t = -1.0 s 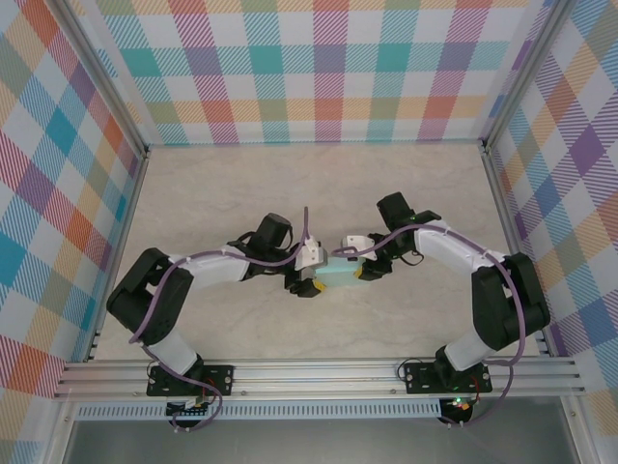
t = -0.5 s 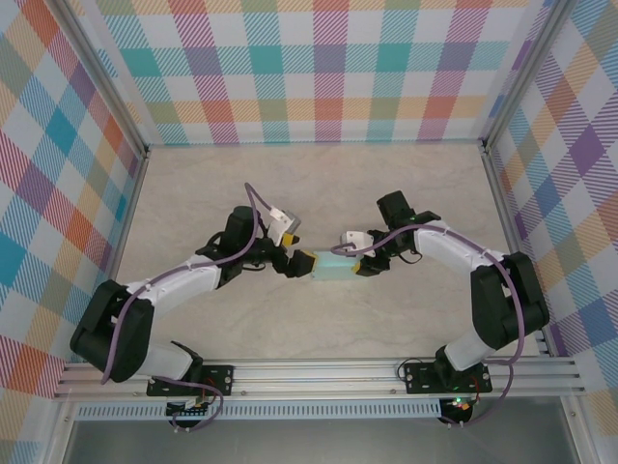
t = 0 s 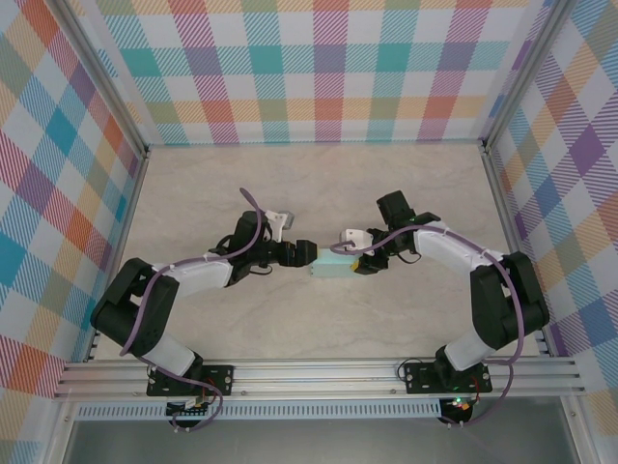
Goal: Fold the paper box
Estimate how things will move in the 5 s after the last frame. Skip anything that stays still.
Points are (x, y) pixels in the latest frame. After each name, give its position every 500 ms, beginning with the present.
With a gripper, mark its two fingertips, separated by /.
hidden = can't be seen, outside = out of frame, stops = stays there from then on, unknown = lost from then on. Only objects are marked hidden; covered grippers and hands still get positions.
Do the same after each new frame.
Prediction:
light blue paper box: (334, 263) (335, 263) (336, 263) (338, 263) (342, 264) (346, 265) (350, 265) (350, 262) (349, 259) (352, 258) (357, 257)
robot's left gripper: (295, 247)/(317, 250) (296, 245)/(316, 252) (295, 237)/(316, 256) (303, 241)/(321, 265) (321, 256)/(328, 282) (329, 261)/(332, 276) (331, 261)/(335, 275) (333, 256)/(340, 269) stops
robot's right gripper: (353, 267)/(352, 253) (352, 265)/(351, 252) (351, 263)/(350, 251) (354, 265)/(353, 252) (354, 268)/(352, 255) (358, 269)/(361, 249) (365, 229)/(367, 228) (333, 241)/(333, 241) (335, 243)/(336, 243) (350, 224)/(350, 224) (354, 228)/(355, 228)

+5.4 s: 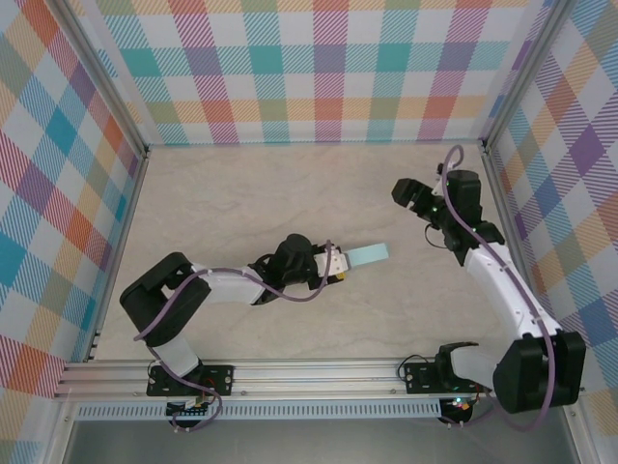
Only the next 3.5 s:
light blue paper box: (360, 257) (347, 267) stops
robot's left gripper: (339, 254)/(343, 270) (327, 247)/(322, 279) (299, 227)/(308, 264) (208, 222)/(242, 229) (199, 236)/(230, 234) (199, 230)/(231, 229) stops
robot's right gripper: (396, 187)/(419, 198) (404, 201)/(431, 219) (425, 215)/(460, 225) (410, 236)/(445, 237) (406, 225)/(439, 224) stops

